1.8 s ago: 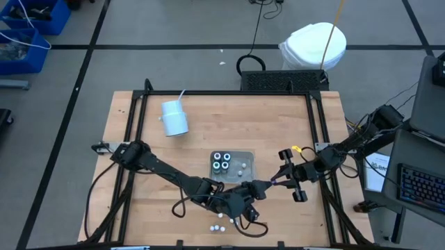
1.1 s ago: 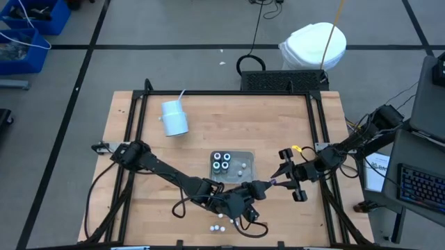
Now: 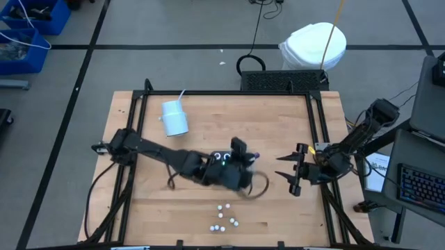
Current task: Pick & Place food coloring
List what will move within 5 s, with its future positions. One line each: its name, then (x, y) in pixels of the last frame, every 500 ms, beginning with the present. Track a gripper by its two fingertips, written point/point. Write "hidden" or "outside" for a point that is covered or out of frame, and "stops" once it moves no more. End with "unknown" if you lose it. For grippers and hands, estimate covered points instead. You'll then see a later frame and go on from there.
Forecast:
robot's left gripper: (256, 154)/(255, 158) (251, 145)/(251, 150) (246, 155)/(246, 160) (243, 160)/(242, 164) (240, 163)/(239, 167) (240, 164)/(240, 168) (239, 164)/(238, 168) stops

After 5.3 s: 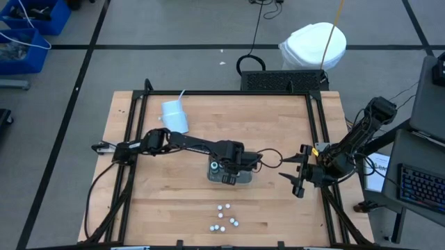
robot's left gripper: (235, 163)/(234, 167) (235, 164)/(234, 171) (237, 158)/(234, 169) (215, 170)/(212, 179) (192, 169)/(192, 169) (187, 162)/(187, 162) (187, 162)/(187, 165) (185, 166)/(185, 167) (184, 161)/(184, 163) stops
robot's right gripper: (278, 173)/(280, 161) (278, 173)/(280, 161) (278, 173)/(280, 161) (278, 173)/(280, 161) (278, 173)/(280, 162) (277, 180)/(277, 168) (269, 172)/(270, 161) (266, 171)/(266, 160) (267, 177)/(267, 168) (263, 189)/(262, 180) (247, 219)/(250, 209)

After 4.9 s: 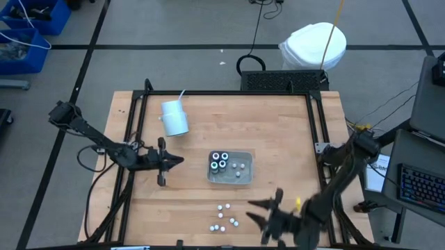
small white-capped vial: (236, 224) (236, 224) (236, 224) (236, 224) (236, 224) (233, 217) stops
robot's right gripper: (246, 211)/(249, 202) (243, 229)/(245, 218) (236, 224)/(236, 215) (236, 226)/(236, 217) (237, 223)/(238, 215) (236, 226)/(237, 218) (233, 220)/(234, 211) (232, 218)/(233, 210) (229, 221)/(230, 212) stops

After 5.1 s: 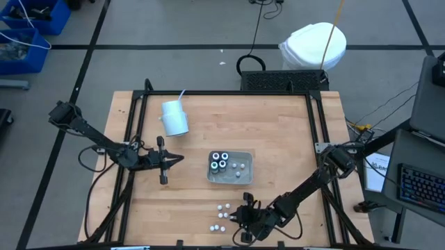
small white-capped vial: (232, 217) (236, 204) (237, 171) (235, 170) (234, 171) (233, 171) stops
robot's right gripper: (230, 218)/(230, 216) (232, 204)/(232, 201) (233, 168)/(233, 166) (229, 172)/(230, 170) (228, 171)/(228, 169) (228, 171)/(229, 169) (228, 171)/(229, 169) (228, 171)/(229, 168) (228, 171)/(229, 168) (227, 174)/(228, 170) (238, 170)/(239, 165)

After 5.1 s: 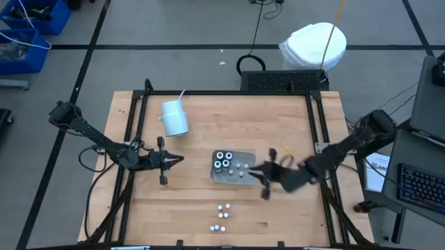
robot's left gripper: (185, 158)/(185, 159) (185, 159)/(185, 160) (185, 162)/(185, 163) (185, 162)/(185, 163) (185, 165)/(185, 166) (185, 162)/(185, 163) (187, 153)/(187, 155) (190, 159)/(190, 161) (204, 209)/(204, 209) (211, 223)/(211, 224) (214, 232)/(213, 234)
robot's right gripper: (247, 172)/(248, 169) (260, 179)/(260, 179) (264, 173)/(264, 173) (265, 180)/(265, 180) (268, 185)/(268, 185) (280, 173)/(280, 173) (273, 166)/(273, 166) (273, 160)/(273, 160) (270, 162)/(270, 162) stops

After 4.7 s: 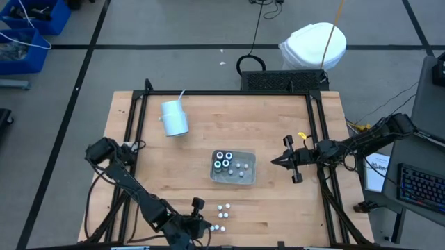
robot's left gripper: (213, 226)/(212, 227) (211, 235)/(210, 240) (215, 227)/(213, 239) (214, 222)/(214, 234) (212, 225)/(211, 236) (213, 223)/(212, 234) (215, 220)/(214, 232) (215, 221)/(214, 232) (215, 222)/(214, 231) (215, 224)/(214, 229) (210, 231)/(209, 234)

